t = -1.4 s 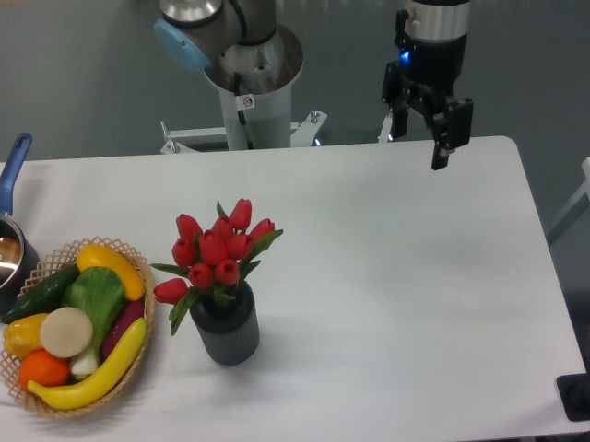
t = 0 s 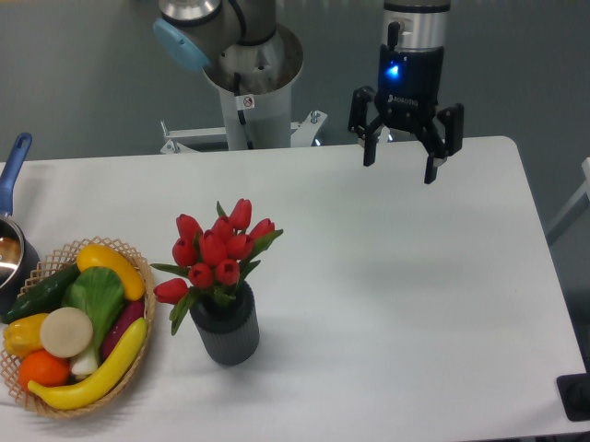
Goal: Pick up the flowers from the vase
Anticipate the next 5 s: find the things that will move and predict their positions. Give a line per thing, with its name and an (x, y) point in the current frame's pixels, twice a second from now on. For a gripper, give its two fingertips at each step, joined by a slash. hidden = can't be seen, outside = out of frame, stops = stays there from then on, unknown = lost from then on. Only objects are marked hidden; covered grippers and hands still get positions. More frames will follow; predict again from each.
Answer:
gripper: (429, 179)/(372, 164) (396, 197)/(341, 179) (349, 230)/(303, 205) (305, 247)/(267, 215) (279, 247)/(242, 213) (273, 257)/(236, 221) (274, 273)/(238, 235) (268, 281)/(234, 243) (246, 292)/(216, 251) (241, 304)/(212, 262) (235, 304)/(210, 269)

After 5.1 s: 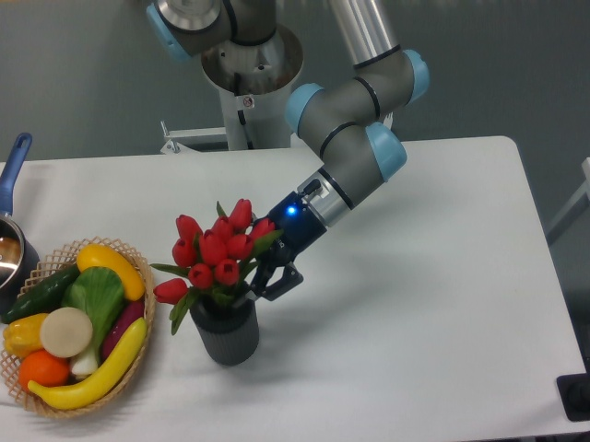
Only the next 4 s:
red tulip bouquet: (217, 262) (215, 264) (216, 258) (214, 240) (211, 215) (209, 189) (237, 174) (300, 181) (362, 187)
gripper: (231, 303)/(210, 272) (226, 299)/(211, 278) (227, 297)/(211, 275) (224, 278)/(205, 256) (226, 262)/(204, 239) (222, 234)/(196, 211) (225, 211)/(195, 186) (322, 231)/(289, 210) (367, 233)/(335, 215)

